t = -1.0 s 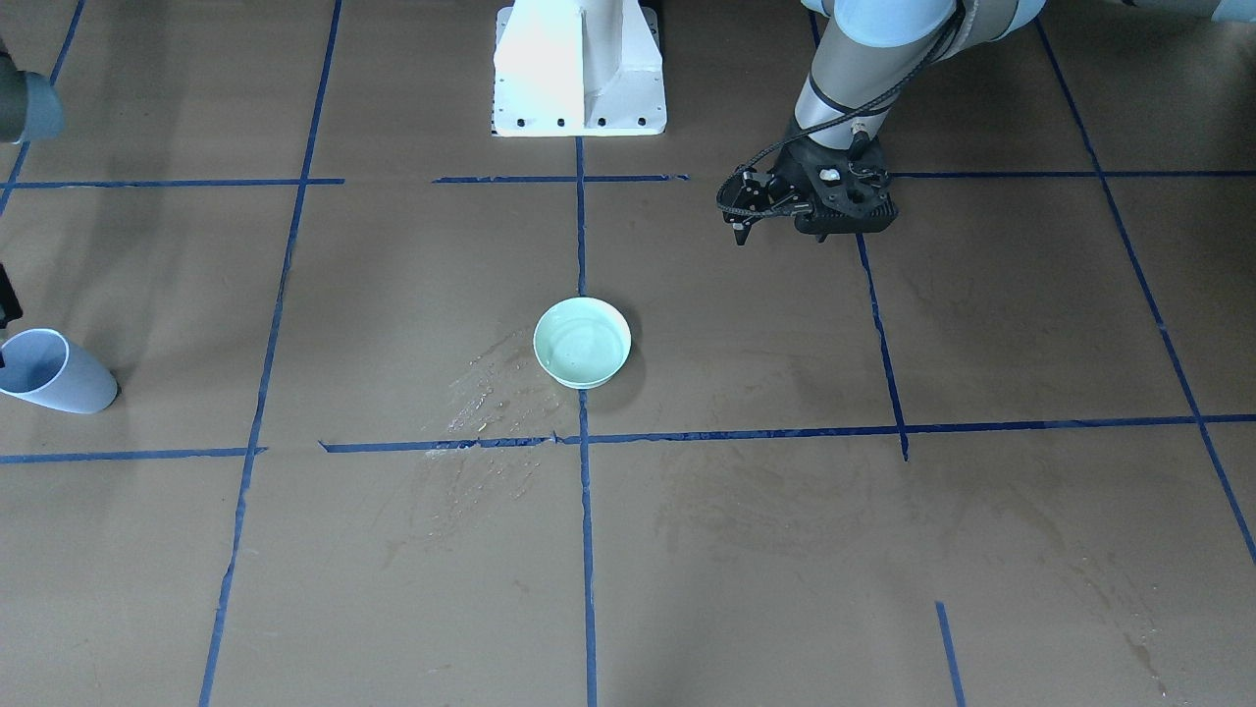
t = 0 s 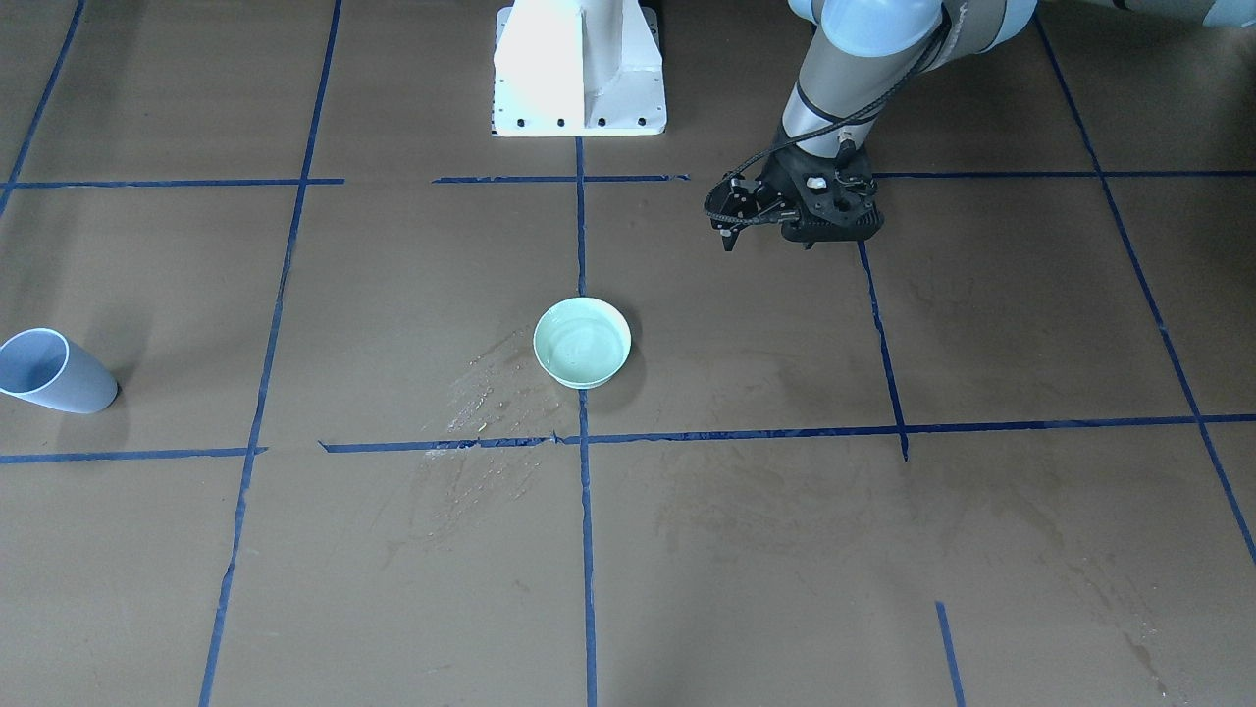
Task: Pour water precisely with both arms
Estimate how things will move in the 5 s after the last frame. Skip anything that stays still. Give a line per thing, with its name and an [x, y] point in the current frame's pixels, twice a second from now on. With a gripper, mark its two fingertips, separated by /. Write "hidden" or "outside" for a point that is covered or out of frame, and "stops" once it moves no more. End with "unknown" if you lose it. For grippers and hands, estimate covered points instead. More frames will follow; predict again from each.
pale green bowl: [583, 342] [583, 342] [583, 342] [583, 342] [583, 342] [584, 342] [585, 342] [689, 336] [805, 329] [912, 314] [1019, 297]
robot's left gripper: [797, 247]/[725, 249] [765, 271]/[694, 274] [702, 313]/[635, 319] [674, 323]/[612, 333] [652, 330]/[601, 338] [624, 333]/[619, 334] [623, 336]/[622, 336] [680, 336]/[678, 336] [829, 333]/[827, 333] [1017, 305]/[1015, 305] [1065, 300]/[1063, 299]

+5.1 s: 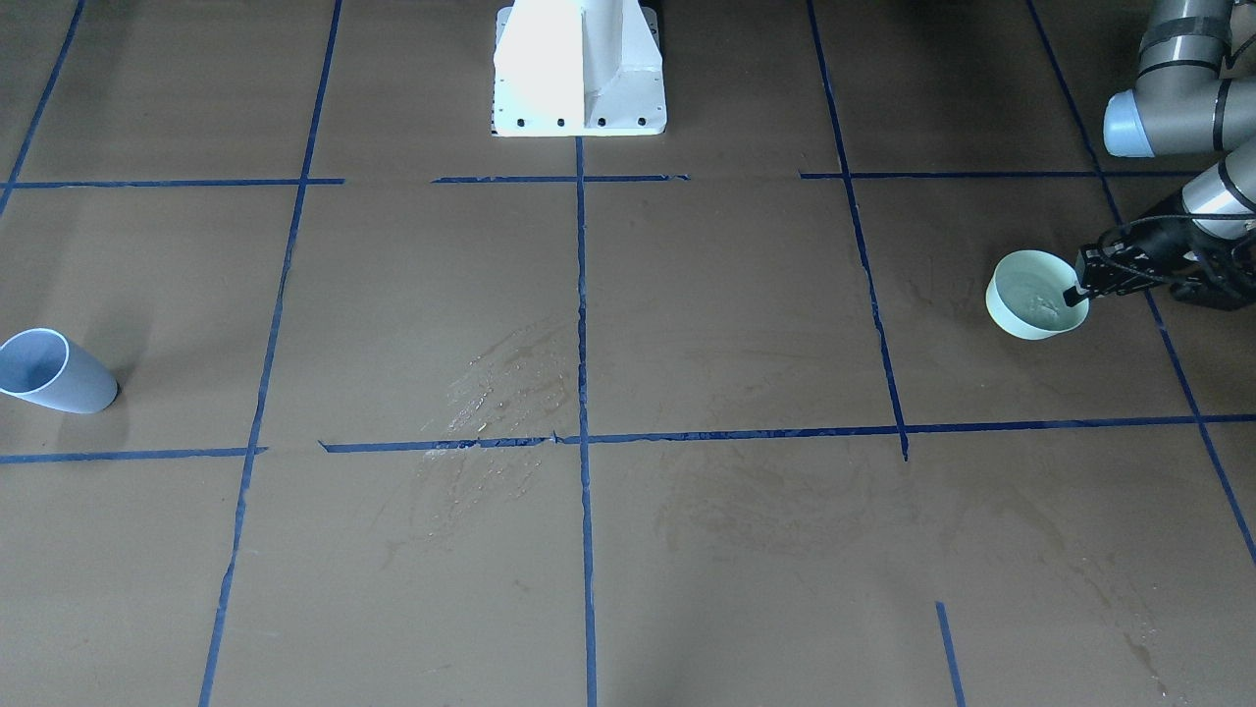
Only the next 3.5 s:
pale green bowl: [1036, 295] [1037, 309] [1032, 318] stops
robot's left gripper: [1066, 302]/[1065, 302] [1066, 315]/[1064, 315] [1065, 325]/[1061, 325] [1078, 328]/[1050, 324] [1130, 331]/[1072, 319] outside/[1189, 303] outside outside

